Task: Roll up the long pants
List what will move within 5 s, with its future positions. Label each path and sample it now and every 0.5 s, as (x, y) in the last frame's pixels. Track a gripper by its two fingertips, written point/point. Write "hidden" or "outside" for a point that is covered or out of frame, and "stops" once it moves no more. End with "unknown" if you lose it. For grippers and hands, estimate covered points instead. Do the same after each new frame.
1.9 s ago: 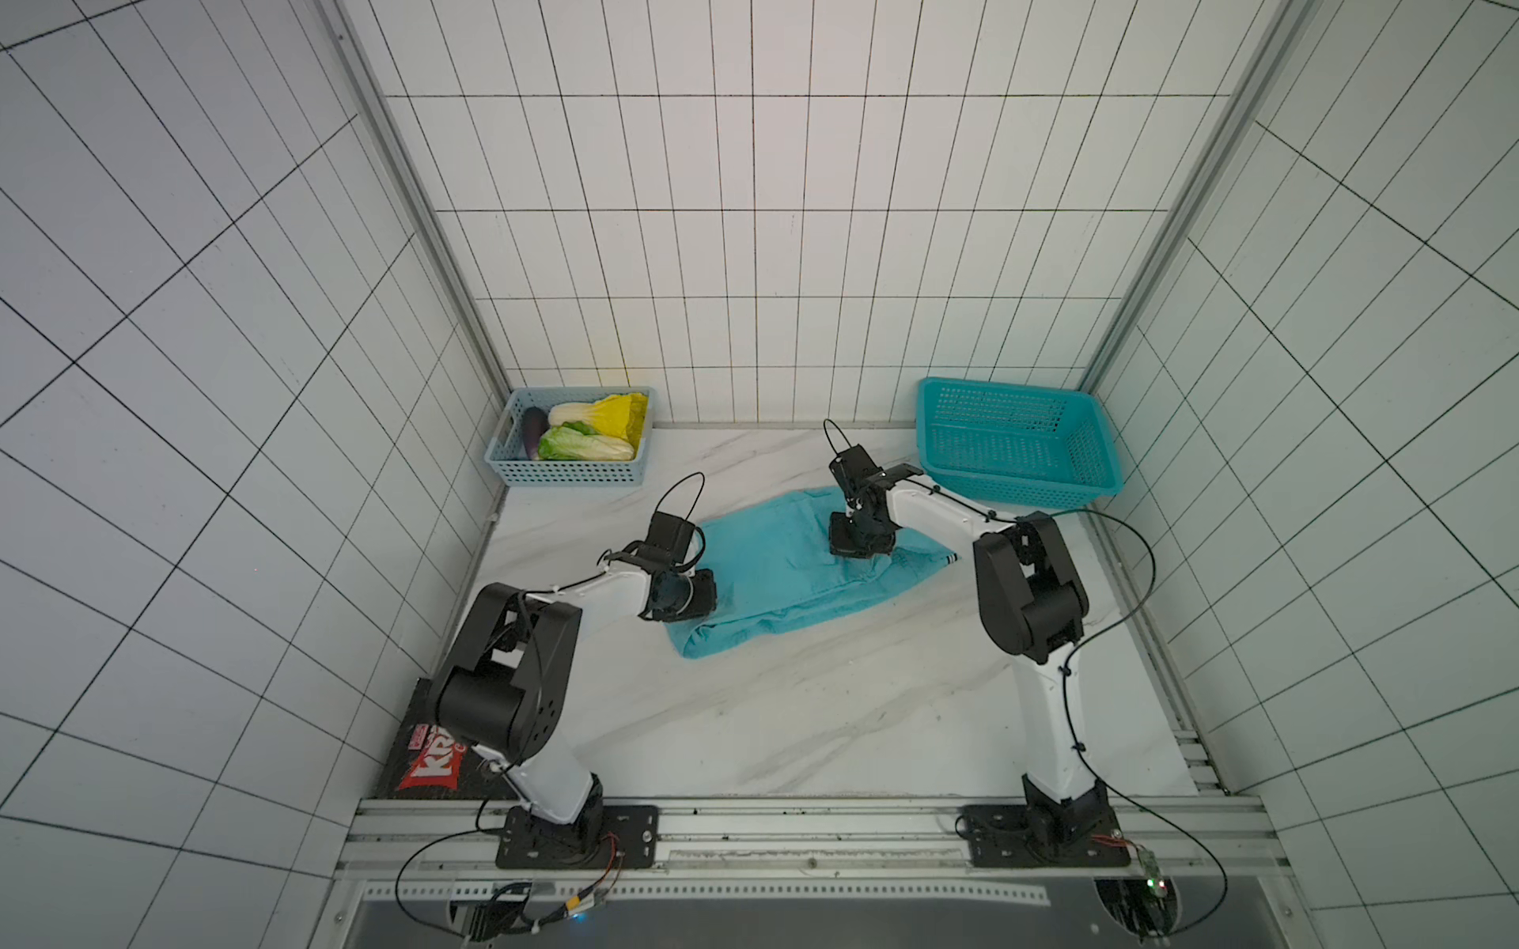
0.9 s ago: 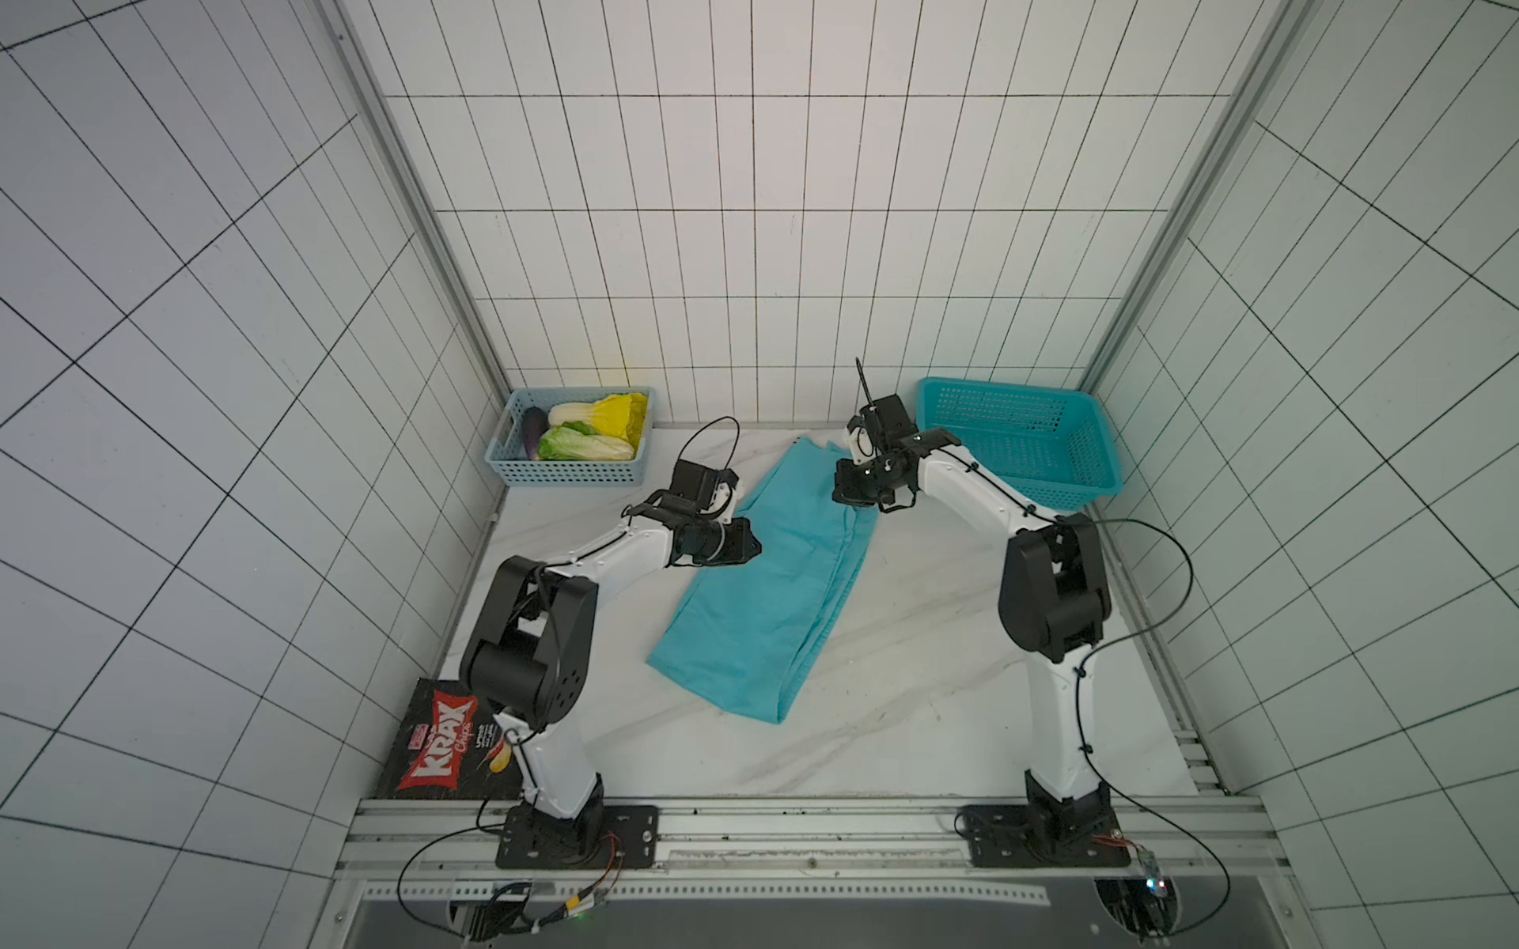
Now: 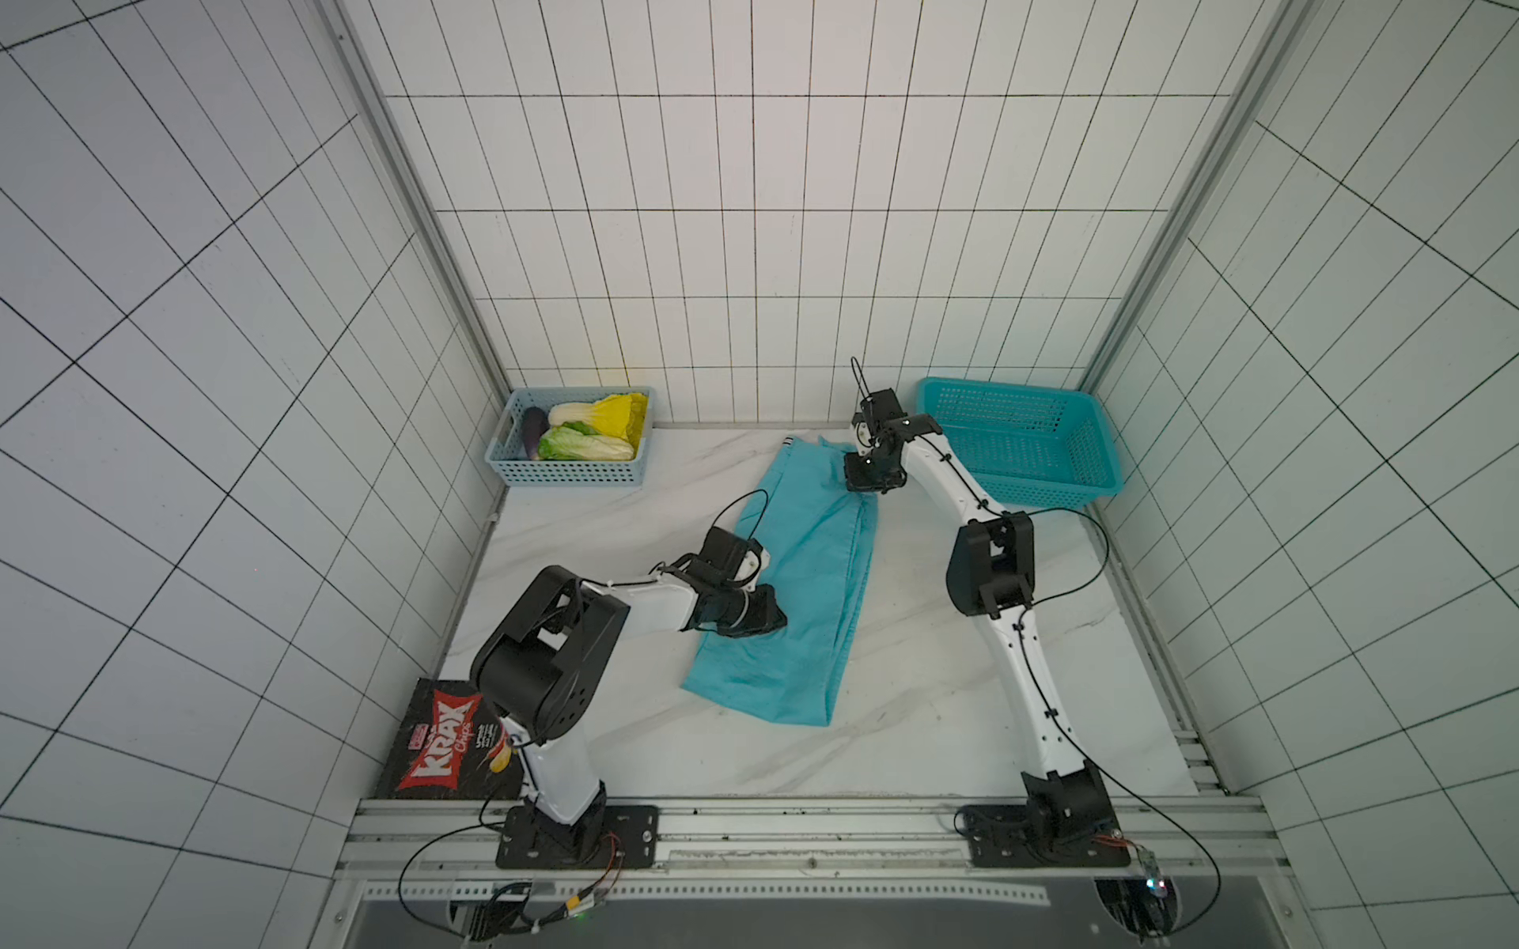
robot's left gripper: (781, 623)/(785, 622) (788, 561)/(797, 557) (728, 689)/(736, 686) (753, 660)/(757, 658) (715, 665)/(743, 652) (747, 677)/(768, 660) (755, 673)/(755, 672) (748, 674)/(749, 674) (745, 680)/(745, 679) (740, 679)/(741, 679) (713, 657)/(734, 641)
robot's right gripper: (853, 485)/(854, 485) (860, 471)/(863, 471) (821, 688)/(821, 688) (846, 638)/(846, 638) (875, 657)/(899, 663) (853, 667)/(875, 676) (862, 662)/(865, 664) (850, 682)/(891, 654) (809, 728)/(822, 669) (784, 685)/(786, 672) (788, 711)/(788, 710)

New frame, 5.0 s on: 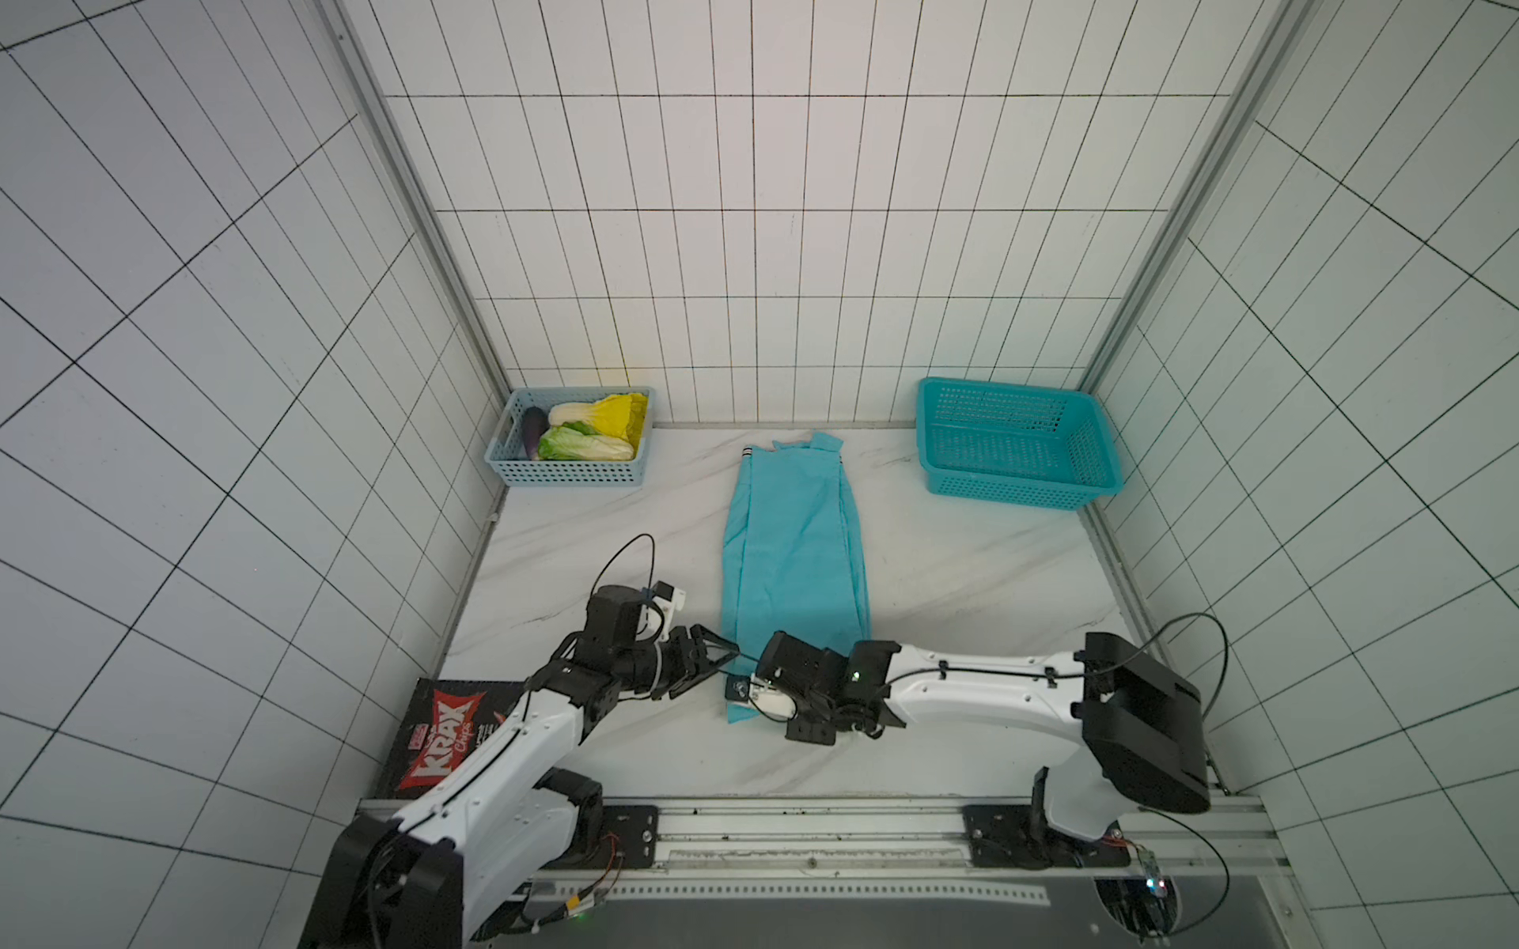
robot's left gripper: (717, 665)/(737, 650) (693, 638)/(715, 623) (704, 608)/(729, 606) (746, 615)/(751, 613) (744, 612)/(745, 612) (744, 567)/(748, 564) (771, 542)/(777, 540) (774, 572)/(781, 570) (746, 556)/(753, 553) (779, 558)/(785, 555) (777, 593)/(783, 590)
robot's right gripper: (788, 709)/(788, 707) (792, 665)/(792, 664) (796, 685)/(799, 669) (820, 597)/(821, 597) (822, 600)/(823, 600) (823, 563)/(838, 562) (807, 716)/(816, 673) (785, 686)/(791, 649) (773, 693)/(777, 655) (812, 710)/(817, 663) (794, 674)/(796, 658)

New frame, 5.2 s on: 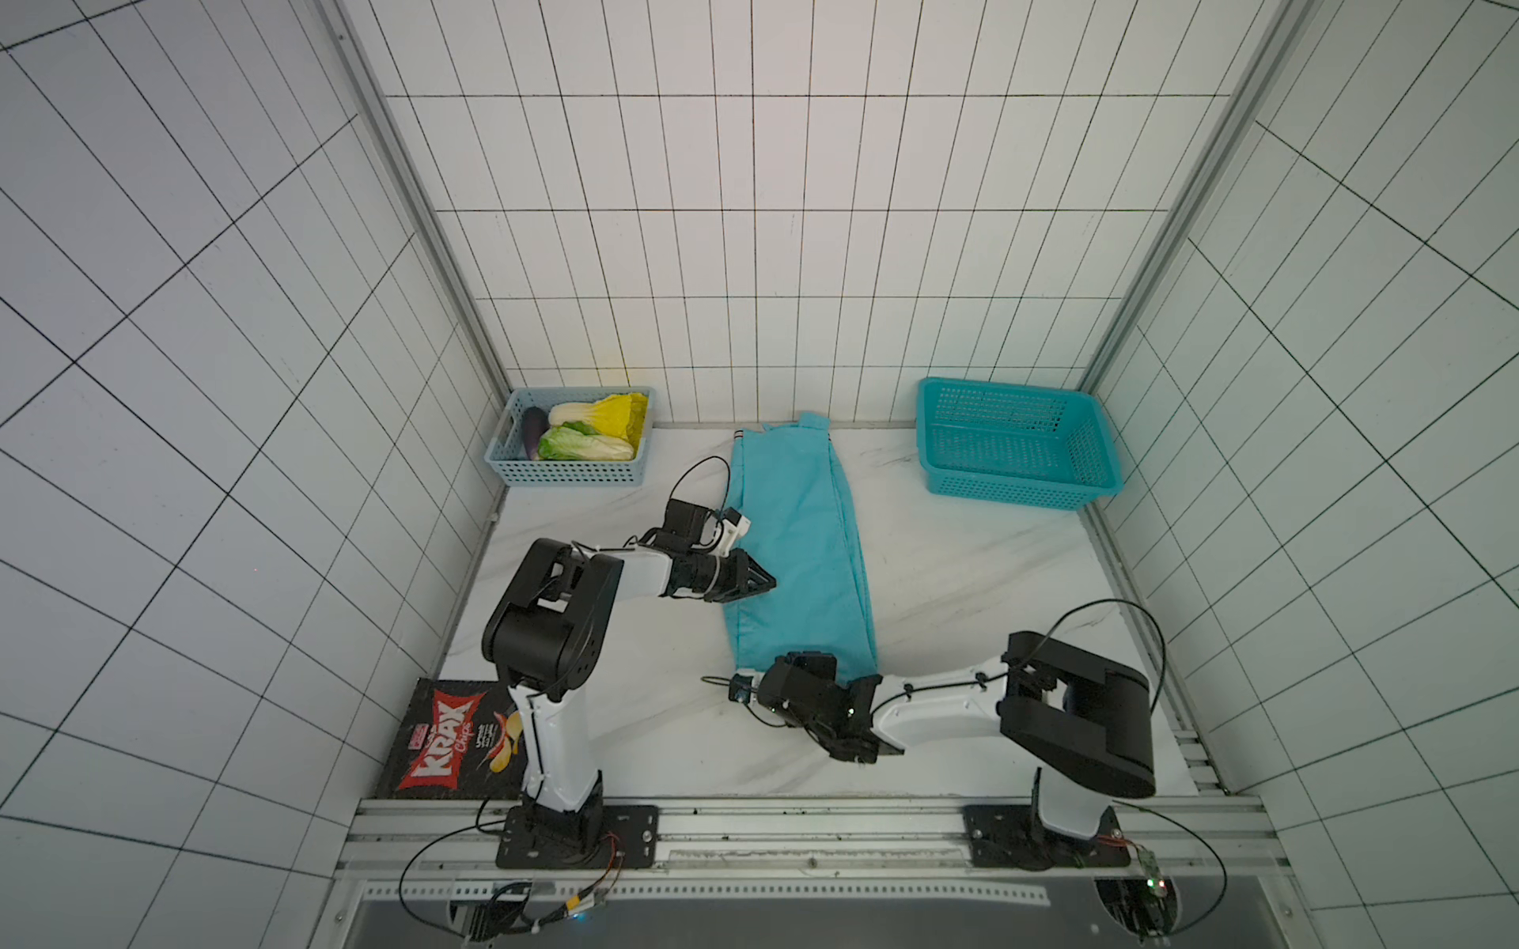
robot's left gripper: (770, 586)/(776, 584) (769, 596)/(774, 594) (762, 597)/(767, 595) (765, 557)/(768, 558) (801, 614)/(804, 615) (788, 594)/(788, 594) (759, 603)/(759, 603) (750, 599)/(750, 599) (749, 598)/(749, 598) (742, 592)/(742, 592) (722, 557)/(722, 557)
robot's right gripper: (793, 668)/(793, 666) (796, 666)/(797, 665) (793, 626)/(793, 625) (794, 619)/(794, 618) (793, 611)/(794, 611) (794, 605)/(796, 601) (822, 565)/(844, 543) (800, 705)/(803, 643) (789, 643)/(796, 600) (789, 621)/(790, 618) (790, 655)/(790, 652)

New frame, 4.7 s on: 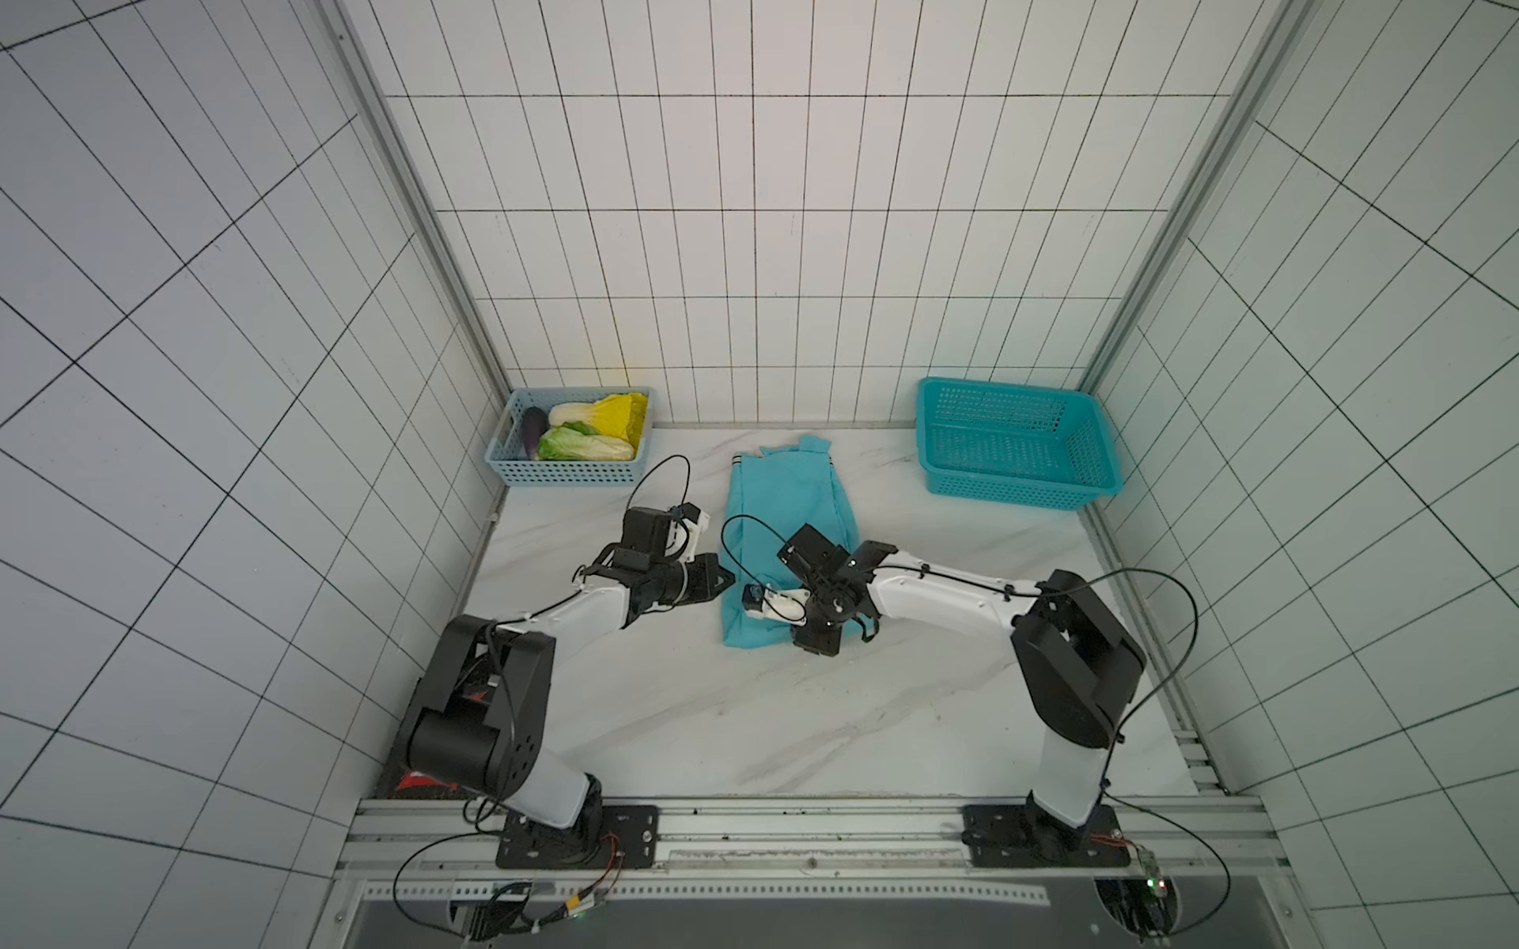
teal long pants: (795, 546) (795, 567) (795, 589) (796, 595) (797, 591) (797, 588) (802, 581) (801, 578) (800, 577) (803, 583) (816, 572)
robot's left gripper: (733, 579)/(733, 579) (723, 561)/(723, 561) (722, 564)/(722, 564) (762, 586)/(762, 586) (788, 619)/(788, 619) (752, 598)/(752, 598) (751, 598)/(751, 598) (749, 600)/(749, 600) (713, 569)/(713, 569) (711, 561)/(712, 561) (769, 569)/(770, 569)
robot's right gripper: (797, 640)/(797, 637) (779, 577)/(780, 575) (797, 622)/(798, 621) (794, 626)/(797, 624) (791, 611)/(797, 608) (788, 612)/(804, 601) (775, 674)/(794, 612) (767, 672)/(777, 628) (776, 646)/(776, 645) (777, 581)/(777, 581) (801, 577)/(802, 577)

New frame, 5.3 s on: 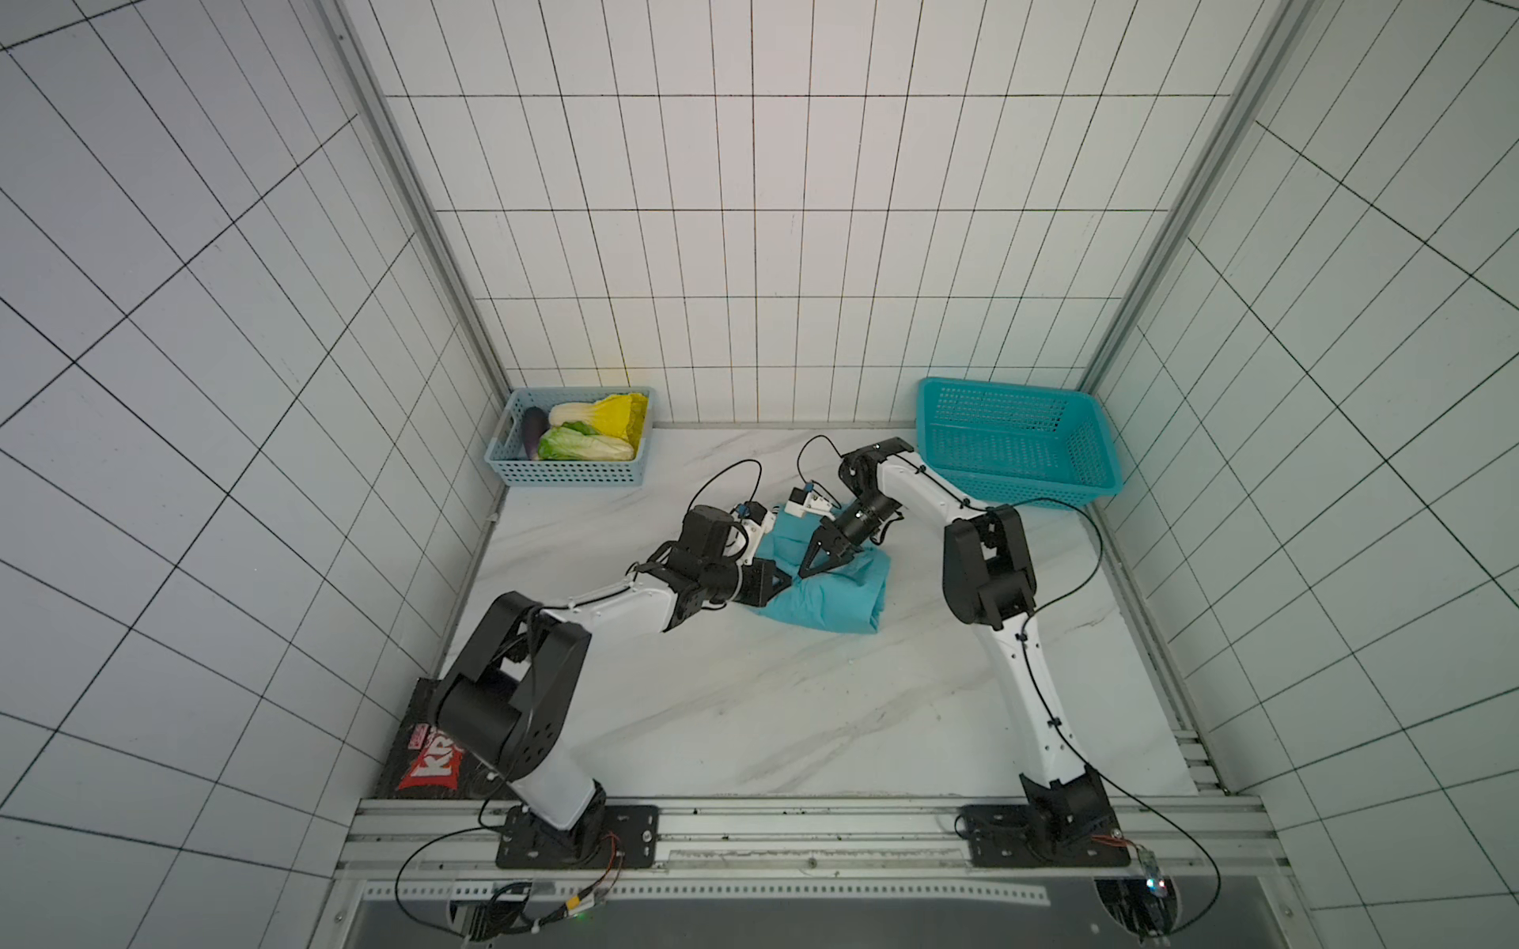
teal long pants: (821, 569) (823, 565) (820, 564) (815, 563) (816, 559) (820, 552) (823, 535) (799, 583) (814, 558) (815, 588) (809, 638)
robot's left gripper: (789, 580)/(789, 580) (785, 574)/(785, 574) (782, 572)/(782, 572) (776, 568)/(776, 568) (774, 567)/(774, 567) (773, 566)/(773, 566) (763, 555)/(763, 555) (709, 511)/(709, 511) (735, 536)/(735, 536) (736, 521)/(736, 521) (764, 541)/(764, 541)
robot's right gripper: (803, 574)/(803, 574) (806, 561)/(829, 556) (824, 549)/(824, 549) (853, 583)/(853, 583) (800, 582)/(824, 549) (789, 629)/(800, 590) (794, 583)/(794, 583) (779, 616)/(780, 614) (804, 561)/(805, 561) (807, 594)/(808, 593) (803, 665)/(803, 664)

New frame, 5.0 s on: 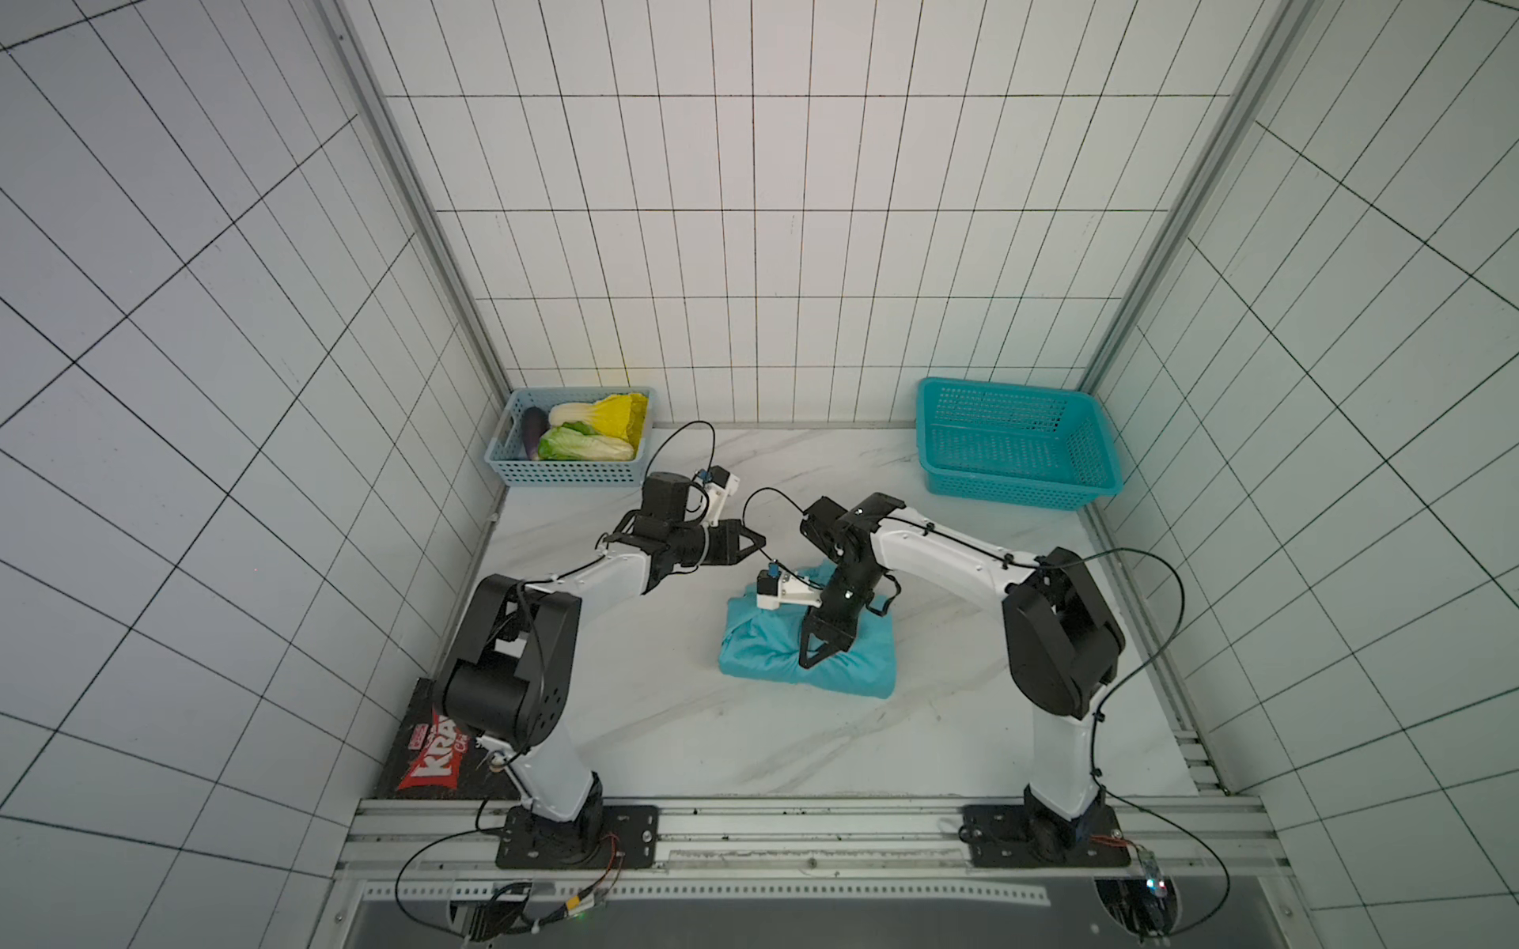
teal long pants: (809, 638) (807, 636) (821, 612) (814, 617) (814, 607) (811, 603) (807, 595) (805, 593) (807, 600) (800, 584) (797, 553)
robot's left gripper: (764, 541)/(764, 541) (783, 597)/(783, 597) (787, 597)/(787, 597) (744, 590)/(744, 590) (784, 569)/(784, 569) (780, 583)/(780, 583) (773, 568)/(773, 568) (771, 568)/(771, 568) (763, 567)/(763, 567) (745, 561)/(745, 561) (743, 557)/(743, 557)
robot's right gripper: (803, 665)/(803, 664) (801, 658)/(801, 656) (812, 608)/(812, 607) (806, 617)/(807, 616) (801, 602)/(802, 602) (803, 596)/(803, 596) (824, 567)/(832, 568) (811, 591)/(812, 591) (822, 633)/(825, 633) (800, 638)/(816, 596) (789, 619)/(791, 570)

